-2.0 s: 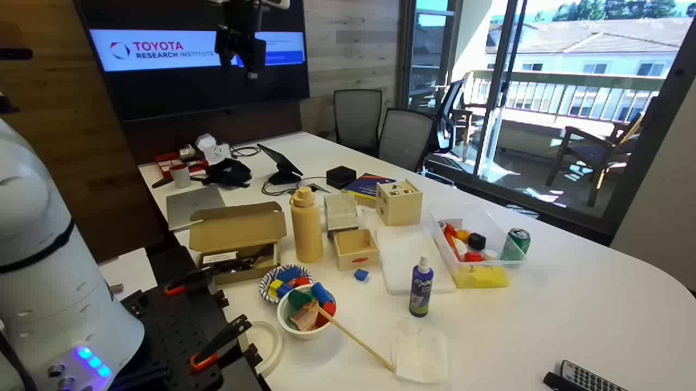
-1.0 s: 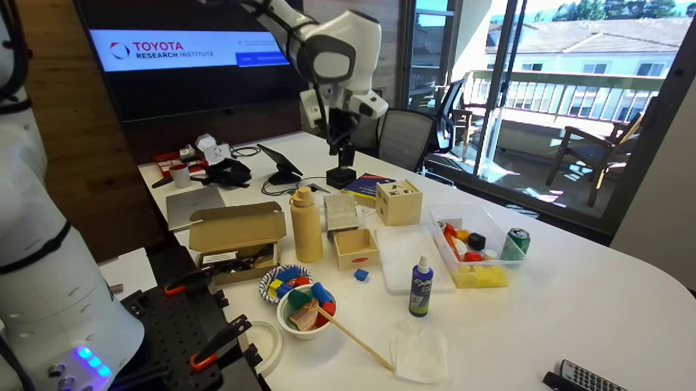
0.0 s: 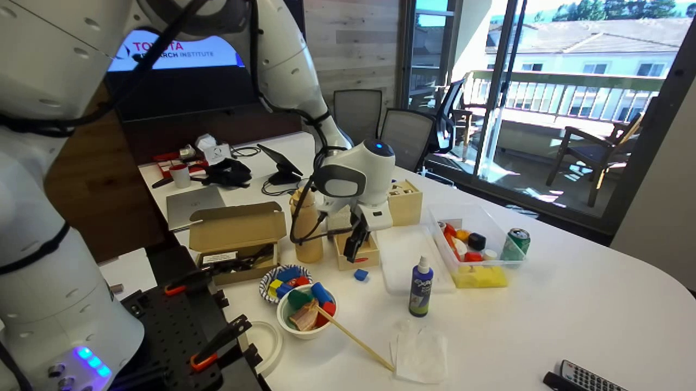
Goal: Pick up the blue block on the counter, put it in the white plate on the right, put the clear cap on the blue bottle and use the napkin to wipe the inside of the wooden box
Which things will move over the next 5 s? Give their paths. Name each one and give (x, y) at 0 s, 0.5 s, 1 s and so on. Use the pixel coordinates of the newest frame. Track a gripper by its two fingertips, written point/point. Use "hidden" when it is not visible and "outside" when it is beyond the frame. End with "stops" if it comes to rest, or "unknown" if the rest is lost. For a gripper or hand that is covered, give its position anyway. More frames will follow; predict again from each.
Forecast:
blue block: (361, 275) (361, 275) (361, 275) (361, 275) (361, 275) (352, 269) (322, 266) (310, 276) (303, 288) (301, 299) (300, 310)
gripper: (352, 261)/(365, 241) (357, 275)/(372, 257) (358, 279)/(374, 263) (352, 286)/(367, 273) (358, 280)/(364, 275) (351, 275)/(357, 269) (321, 269)/(329, 264) (299, 287)/(310, 282) (299, 291)/(311, 286) (301, 299)/(312, 294) (305, 276)/(329, 262)

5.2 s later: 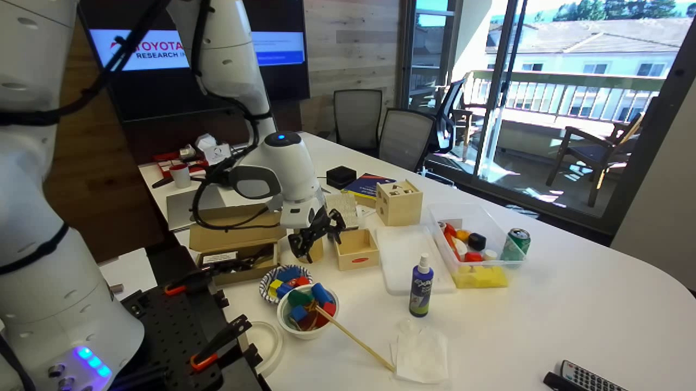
gripper: (312, 261)/(338, 243) (356, 267)/(380, 242) (392, 261)/(407, 231) (391, 304)/(401, 270) (395, 309)/(406, 277) (395, 321)/(407, 292) (395, 331)/(409, 302) (391, 336)/(407, 309) (397, 338)/(413, 314) (403, 334)/(410, 324) (408, 334)/(413, 327)

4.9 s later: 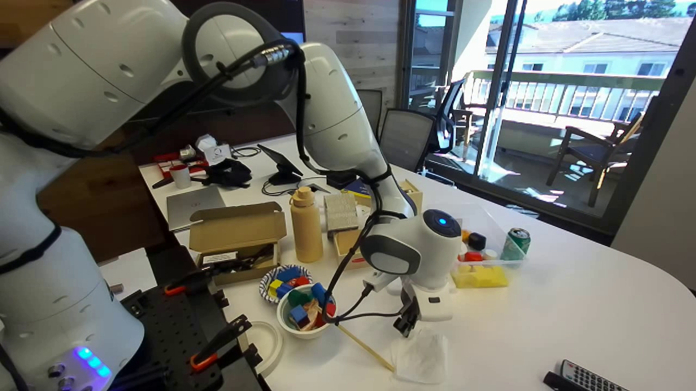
clear plastic cap: (408, 331) (422, 309) (425, 267) (421, 250) (420, 244) (425, 250) (428, 253) (430, 257) (431, 259) (431, 261) hidden
gripper: (405, 334)/(410, 328) (422, 313)/(427, 305) (431, 272)/(435, 264) (422, 253)/(425, 245) (423, 245)/(425, 238) (428, 251)/(430, 244) (432, 255)/(434, 248) (434, 258)/(435, 251) (432, 263)/(436, 244) (436, 278)/(446, 249) (438, 334)/(457, 302)

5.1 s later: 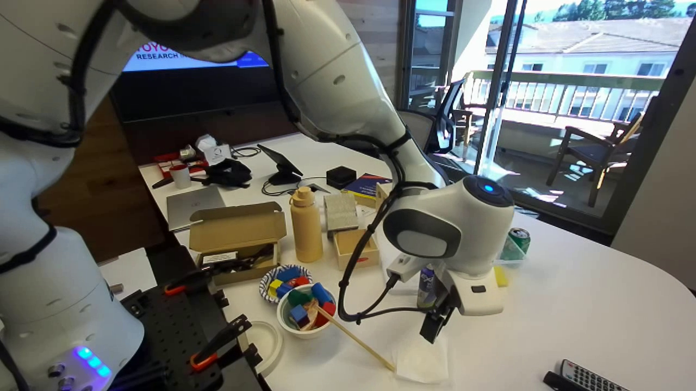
white napkin: (421, 356) (421, 356) (419, 354) (417, 352) (411, 342) (377, 278) (359, 236) (360, 228) (365, 230) (360, 240) (360, 246)
gripper: (432, 340)/(449, 310) (423, 348)/(439, 322) (415, 373)/(433, 349) (427, 367)/(435, 358) (414, 343)/(414, 342) (381, 278)/(381, 277) (365, 229)/(365, 228) (367, 227)/(367, 226) (366, 230)/(366, 230) (358, 242)/(358, 241) (363, 249)/(363, 249)

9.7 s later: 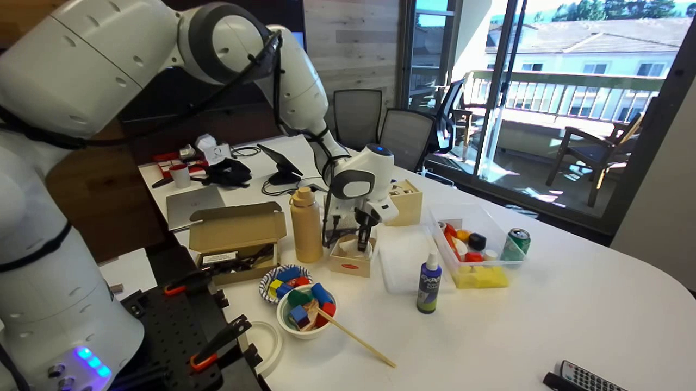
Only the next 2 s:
white napkin: (357, 249) (356, 255) (377, 283) (399, 312) (419, 338)
gripper: (362, 250)/(362, 249) (361, 253)/(362, 252) (383, 300)/(384, 299) (429, 345)/(430, 344) (424, 331)/(429, 327)

